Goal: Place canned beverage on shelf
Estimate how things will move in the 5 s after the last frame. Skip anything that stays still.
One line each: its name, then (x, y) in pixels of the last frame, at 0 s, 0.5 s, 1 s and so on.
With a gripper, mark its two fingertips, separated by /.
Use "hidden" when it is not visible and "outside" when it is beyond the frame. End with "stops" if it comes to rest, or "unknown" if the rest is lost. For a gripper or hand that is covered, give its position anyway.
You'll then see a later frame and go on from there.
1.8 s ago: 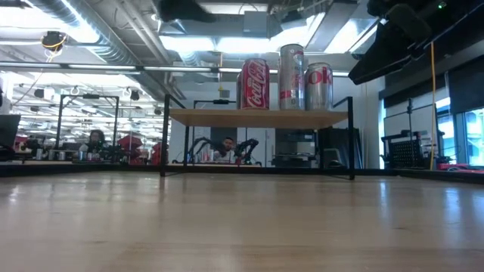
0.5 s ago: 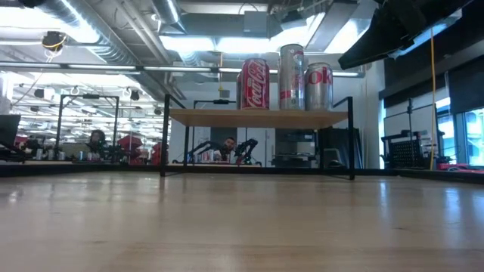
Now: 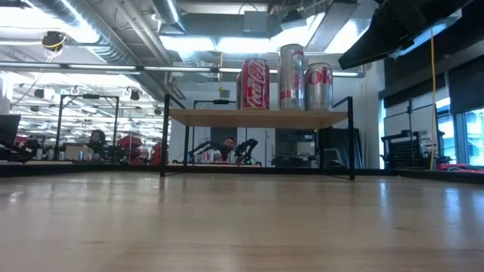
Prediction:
silver and blue Celsius can: hidden hidden hidden (67, 54) (203, 19) (214, 21) (220, 23) (210, 27) (200, 32) (204, 47) (212, 66)
robot's left gripper: outside outside outside (54, 44)/(58, 21) outside outside (216, 7)/outside (223, 19)/(235, 3) (201, 22)/(209, 14) (211, 48)/(216, 41) (219, 74)/(224, 69)
robot's right gripper: (339, 64)/(341, 68) (337, 60)/(339, 65) (335, 57)/(338, 63) (320, 65)/(323, 69) (282, 39)/(275, 44) (259, 36)/(258, 37) (257, 38)/(257, 38) (263, 29)/(263, 29) (308, 37)/(308, 37) (317, 56)/(317, 56) (318, 59)/(318, 59)

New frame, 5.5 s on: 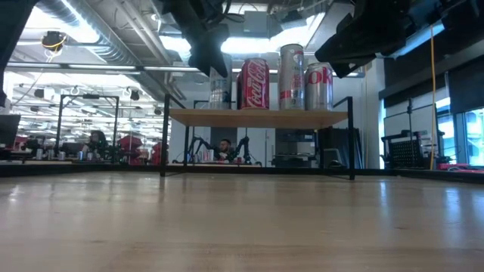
robot's left gripper: (219, 81)/(224, 76) (217, 81)/(225, 76) (223, 24)/(227, 5) (218, 13)/outside (244, 1)/outside outside outside outside (272, 3)/outside (271, 26)/outside (271, 42)/outside
robot's right gripper: (318, 59)/(318, 59) (318, 59)/(318, 59) (316, 56)/(316, 56) (337, 35)/(337, 35) outside outside outside outside outside (378, 61)/(350, 72) (376, 71)/(334, 86)

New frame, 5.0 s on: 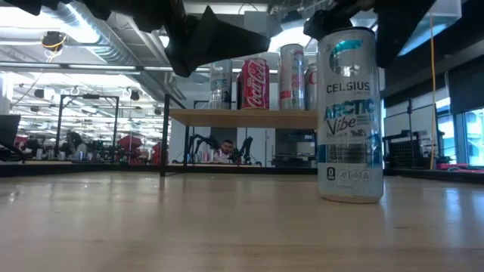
silver and blue Celsius can: (349, 116) (349, 116) (350, 116) (350, 116) (303, 79) (227, 19) (221, 62) (224, 77) stops
robot's left gripper: (271, 42)/outside (290, 57)/(312, 13) (334, 58)/(368, 27) (344, 77)/(372, 57) outside outside (227, 44)/(230, 37) (231, 59)/(234, 54) (230, 64)/(236, 55) (221, 29)/(226, 16) (222, 21)/(222, 12)
robot's right gripper: (376, 71)/(334, 86) outside/(405, 20) outside/(458, 24) outside/(444, 19) outside/(436, 27) (423, 29)/(398, 46) (367, 68)/(362, 68) (356, 74)/(354, 72) stops

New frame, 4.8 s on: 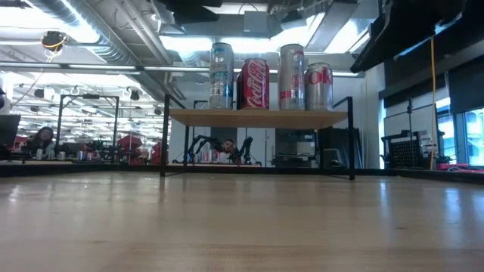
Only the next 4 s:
robot's left gripper: (220, 17)/(222, 4) (213, 40)/(213, 40) (180, 63)/(180, 63) (150, 76)/(149, 76) (136, 71)/(135, 71) (129, 62)/(129, 62) stops
robot's right gripper: (358, 70)/(352, 72) (358, 87)/(355, 87) (357, 73)/(355, 75) (369, 87)/(368, 88) (375, 101)/(374, 103) (377, 96)/(376, 98) stops

